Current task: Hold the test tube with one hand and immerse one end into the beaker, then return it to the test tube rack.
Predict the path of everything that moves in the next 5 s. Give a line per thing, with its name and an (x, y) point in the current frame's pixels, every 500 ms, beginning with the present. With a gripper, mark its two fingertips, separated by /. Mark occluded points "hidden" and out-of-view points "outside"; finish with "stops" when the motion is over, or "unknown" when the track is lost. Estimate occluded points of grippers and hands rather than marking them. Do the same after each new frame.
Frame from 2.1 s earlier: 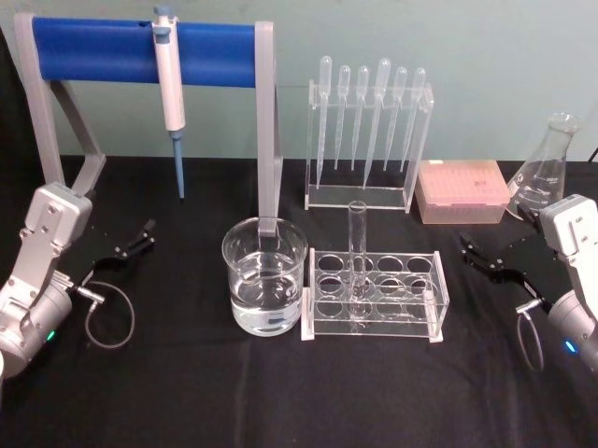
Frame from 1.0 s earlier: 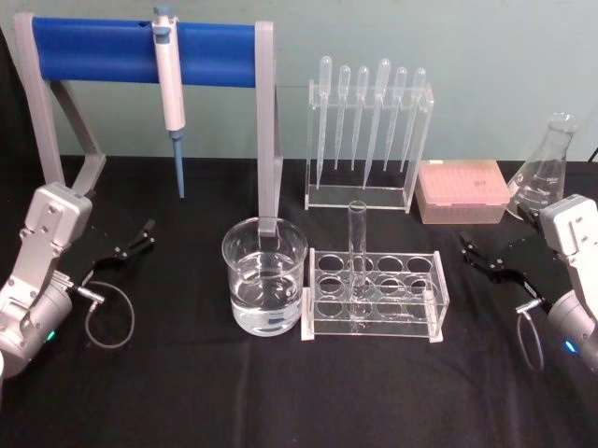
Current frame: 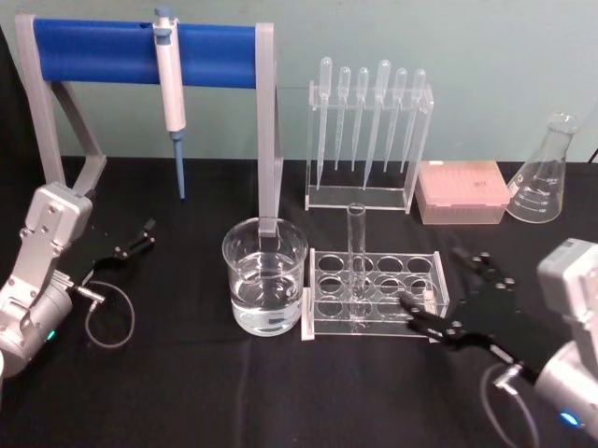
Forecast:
clear glass test tube: (358, 266) (358, 266) (358, 266) (358, 266) (363, 252) (371, 221) (377, 197) stops
robot's right gripper: (409, 301)/(459, 258) (338, 283)/(384, 238) (327, 258)/(369, 219) (334, 245)/(355, 227) (346, 234)/(357, 225) (359, 194)/(371, 186) (360, 174)/(372, 165) stops

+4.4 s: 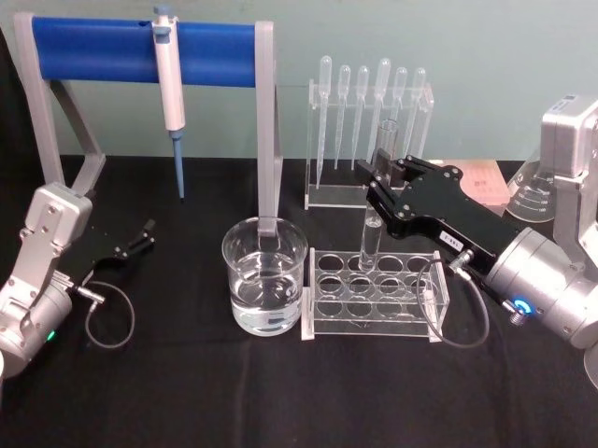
clear glass test tube: (377, 197) (377, 197) (377, 197) (377, 197) (377, 197) (360, 194) (318, 187) (276, 180) (267, 197) (267, 221) (267, 240)
robot's right gripper: (361, 172)/(373, 164) (361, 172)/(373, 164) (361, 172)/(373, 164) (361, 172)/(373, 164) (361, 172)/(373, 164) (361, 172)/(373, 163) (316, 142)/(328, 133) (253, 148)/(264, 139) (245, 191)/(255, 182) (251, 220)/(261, 211) (251, 220)/(261, 211)

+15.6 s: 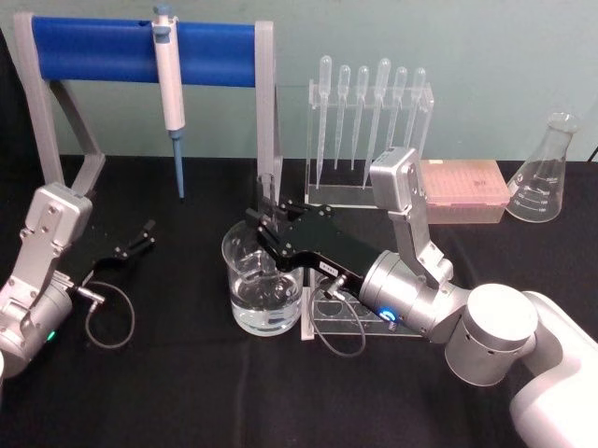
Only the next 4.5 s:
clear glass test tube: (267, 240) (298, 195) (329, 151) (368, 177) (365, 213) (365, 235) (361, 254) (357, 260) stops
robot's right gripper: (251, 219)/(261, 210) (243, 167)/(254, 157) (294, 111)/(307, 100) (354, 157)/(365, 147) (349, 193)/(360, 184) (350, 210)/(361, 202) (346, 235)/(356, 226) (338, 250)/(361, 230) (389, 283)/(439, 249) (477, 247)/(538, 228)

